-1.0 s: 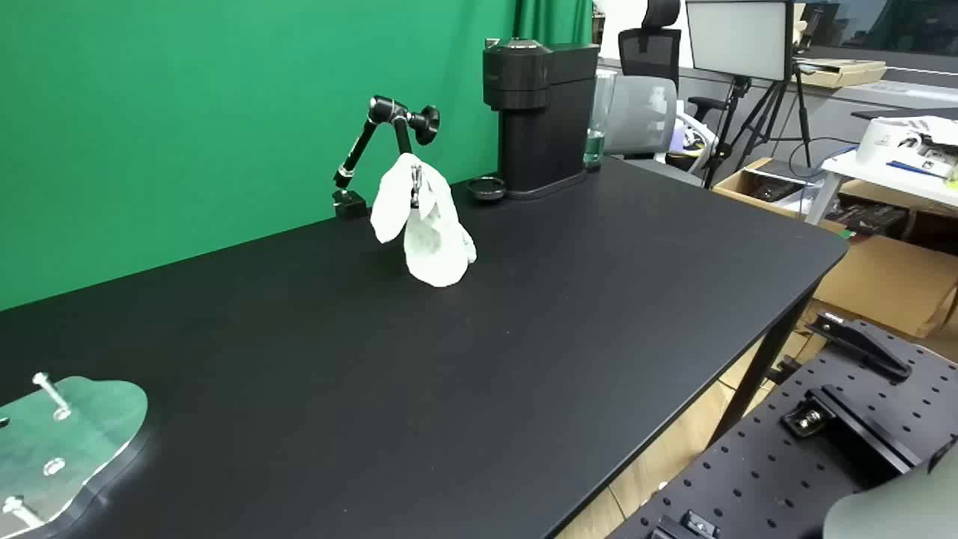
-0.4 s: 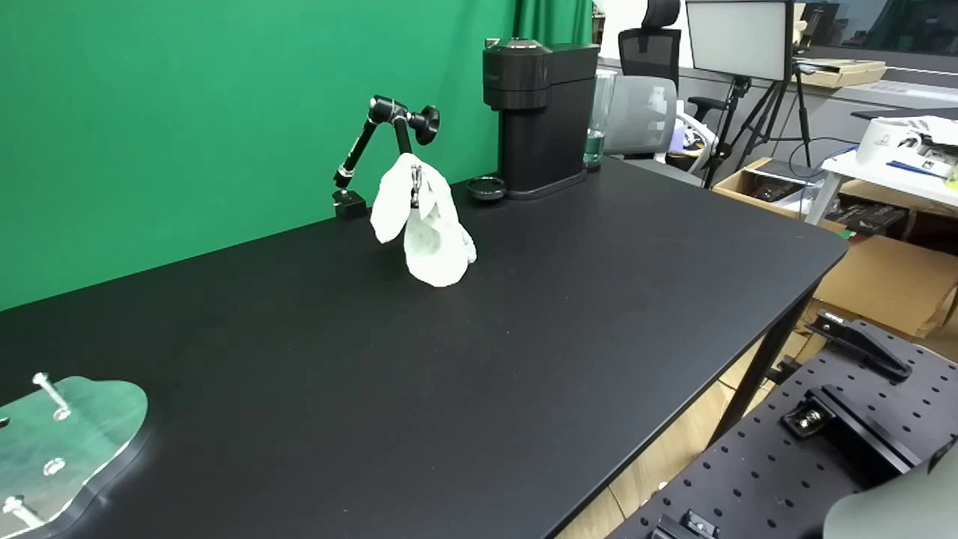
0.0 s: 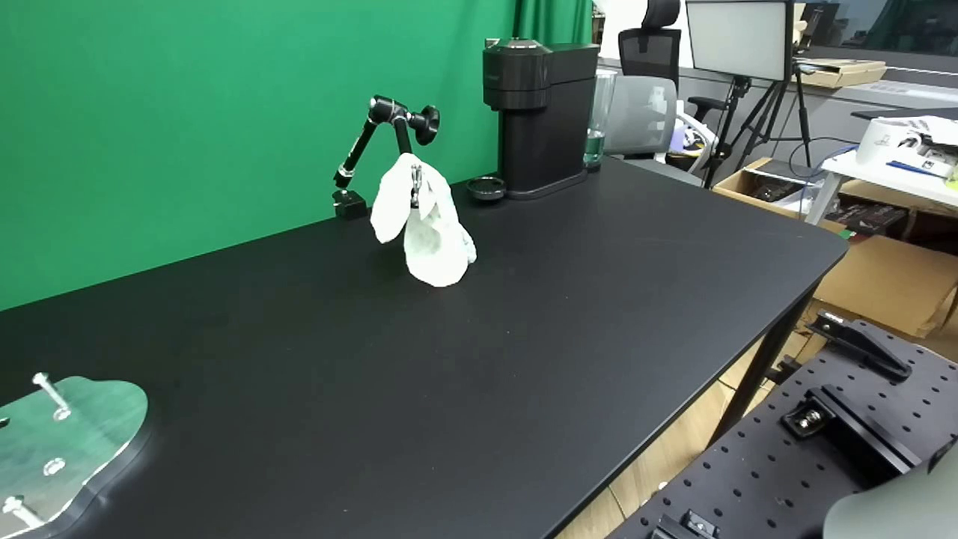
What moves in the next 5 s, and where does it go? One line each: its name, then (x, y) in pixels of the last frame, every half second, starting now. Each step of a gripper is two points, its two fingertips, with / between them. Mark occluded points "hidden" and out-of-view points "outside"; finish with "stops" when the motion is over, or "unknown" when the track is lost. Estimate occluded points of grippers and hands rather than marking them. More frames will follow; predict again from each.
white cloth: (424, 222) (424, 222) (424, 222) (424, 222) (424, 222) (424, 222) (424, 221) (426, 216) (427, 211) (442, 202) (471, 221)
black robot gripper: outside (495, 32)/(538, 9) (451, 108)/(486, 76) (451, 139)/(483, 106) (452, 171)/(479, 135) (447, 186)/(472, 152) (443, 198)/(465, 166) (442, 187)/(457, 166) (442, 176)/(450, 165) (456, 160)/(461, 154) (484, 168)/(490, 162)

